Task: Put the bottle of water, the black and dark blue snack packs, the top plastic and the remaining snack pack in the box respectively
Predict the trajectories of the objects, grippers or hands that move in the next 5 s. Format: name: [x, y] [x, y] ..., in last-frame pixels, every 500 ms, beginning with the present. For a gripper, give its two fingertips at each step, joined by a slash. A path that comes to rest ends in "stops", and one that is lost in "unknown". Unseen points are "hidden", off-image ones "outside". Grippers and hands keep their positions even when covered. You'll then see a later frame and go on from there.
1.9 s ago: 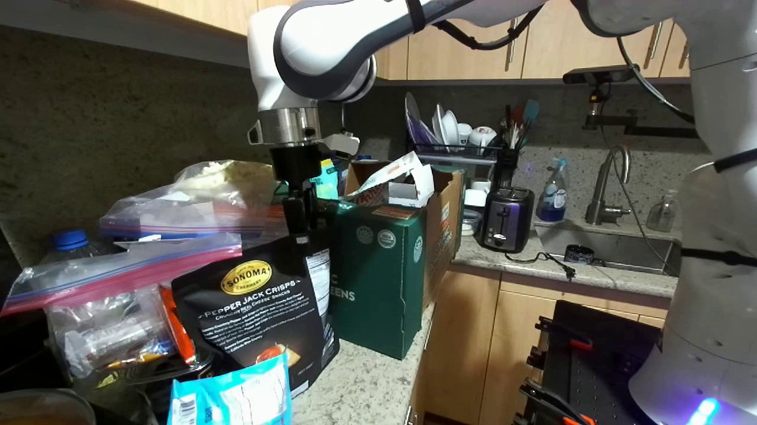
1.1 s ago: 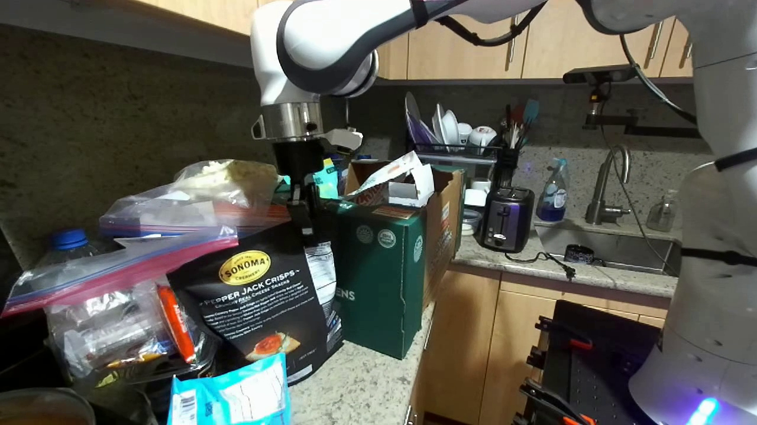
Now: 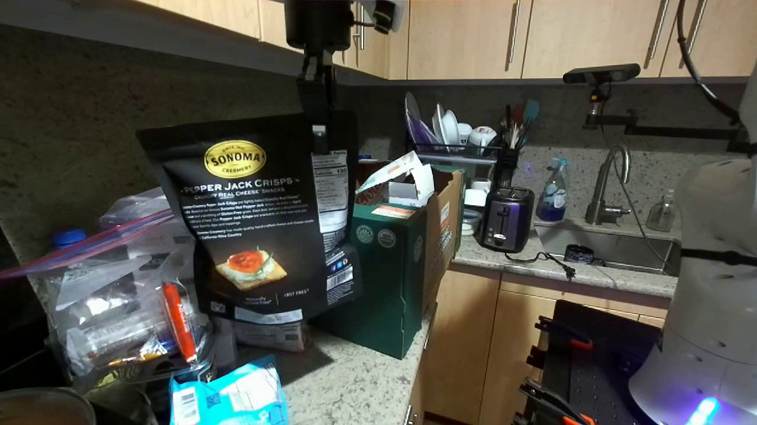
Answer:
black Sonoma snack pack: [254, 214] [268, 164] [289, 104] [312, 65] [340, 69] [365, 87] [376, 116] [383, 142] [382, 164] [379, 170] [376, 172]
gripper: [320, 153]/[320, 153] [330, 108]/[330, 108] [346, 50]/[345, 50] [363, 14]/[362, 14] [383, 22]/[382, 22] [408, 47]/[407, 47] [420, 75]/[419, 75] [397, 108]/[396, 108] [389, 130]/[388, 130] [389, 134]/[388, 134] [381, 140]/[380, 140]

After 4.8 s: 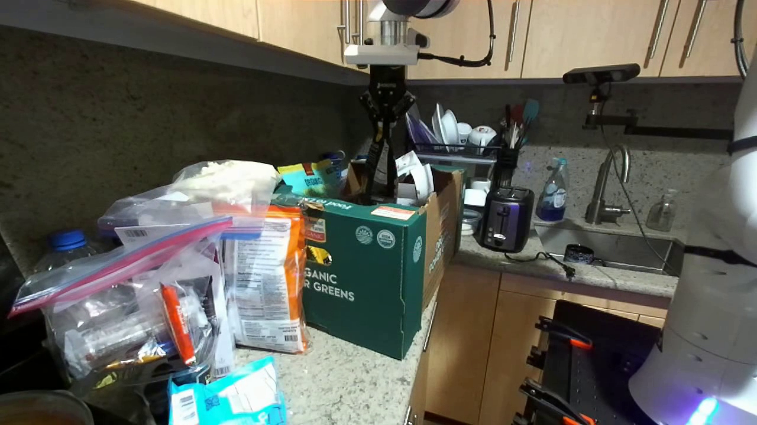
black Sonoma snack pack: [377, 171] [375, 173] [376, 176] [377, 178] [378, 182] [371, 189] [364, 197] [360, 202] stops
gripper: [387, 138]/[386, 138] [370, 141]/[369, 141] [356, 144]/[356, 144] [354, 142]/[353, 142] [365, 145]/[364, 145] [365, 163]/[365, 163] [365, 168]/[361, 166] [365, 156]/[349, 147] [356, 151]/[327, 138] [344, 160]/[308, 145] [335, 174]/[291, 159]

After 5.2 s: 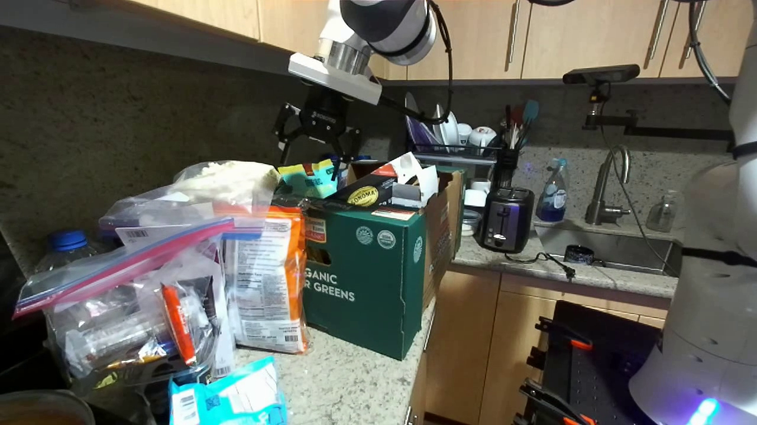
clear plastic bag of pale food: [201, 199] [201, 199] [201, 199] [201, 199] [201, 199] [201, 199] [201, 199] [199, 197] [214, 184] [255, 159] [297, 135]
gripper: [330, 179]/[285, 164] [328, 181]/[282, 166] [327, 185]/[281, 171] [308, 193]/[259, 179] [289, 218]/[238, 207] [275, 220]/[223, 210] [257, 214]/[222, 205] [237, 193]/[232, 192] [243, 140]/[242, 140] [271, 103]/[270, 102] [295, 94]/[295, 93]

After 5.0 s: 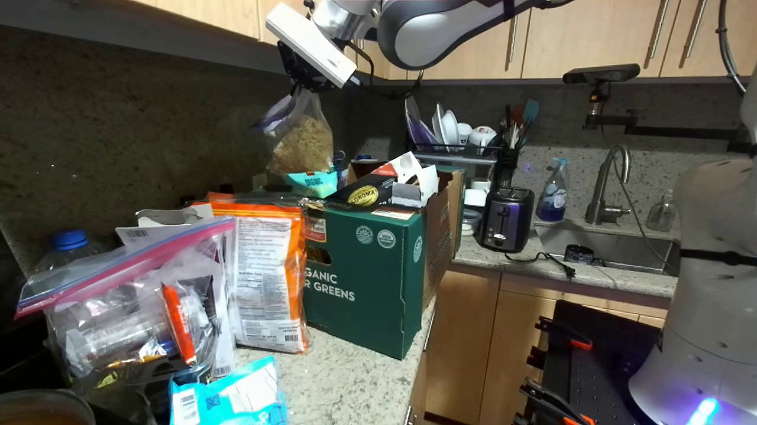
clear plastic bag of pale food: [297, 135] [338, 154] [365, 177] [364, 194] [361, 200] [356, 198] stops
gripper: [295, 94]/[295, 93] [328, 119]/[327, 119] [357, 145]/[356, 145] [372, 182]/[371, 182] [382, 197]/[373, 192] [372, 183]/[343, 167] [343, 196]/[296, 179] [332, 221]/[272, 213] [330, 260]/[269, 265] [327, 262]/[265, 267] [303, 290]/[240, 289]

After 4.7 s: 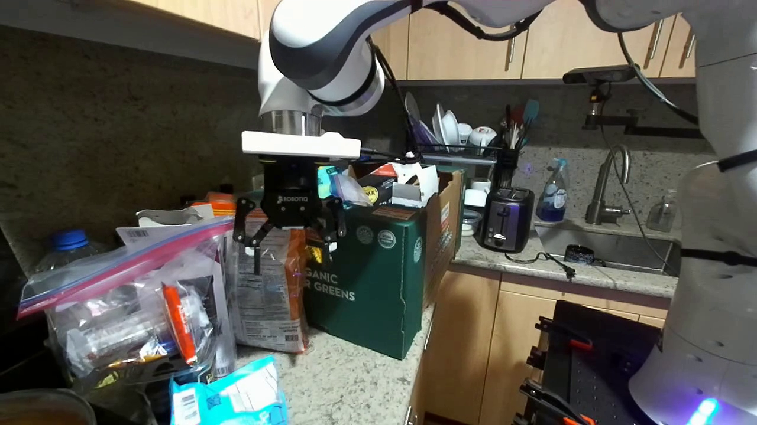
light blue snack pack: [229, 406] [229, 406] [229, 406] [229, 406] [229, 406] [229, 406] [227, 410] [218, 412] [202, 402] [206, 364] [235, 314]
gripper: [322, 269]/[260, 273] [294, 302]/[232, 298] [295, 340]/[239, 331] [291, 360]/[242, 346] [303, 373]/[260, 359] [291, 375]/[249, 361] [274, 389]/[253, 383] [255, 387]/[254, 387] [249, 368]/[248, 368] [254, 316]/[254, 316] [286, 268]/[286, 268]

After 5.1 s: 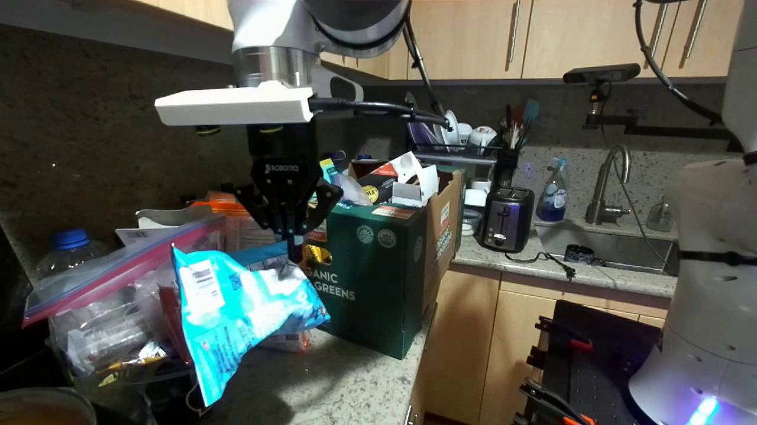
light blue snack pack: [241, 307] [292, 242] [339, 187] [373, 161] [384, 153] [380, 141] [380, 134] [387, 155] [388, 184] hidden hidden
gripper: [292, 261]/[291, 261] [336, 210]/[336, 209] [380, 171]/[380, 171] [411, 152]/[410, 151] [420, 150]/[420, 150] [417, 146]/[417, 146] [413, 129]/[413, 128] [422, 152]/[422, 152] [417, 190]/[417, 190] [423, 203]/[423, 203] [420, 203]/[417, 191]

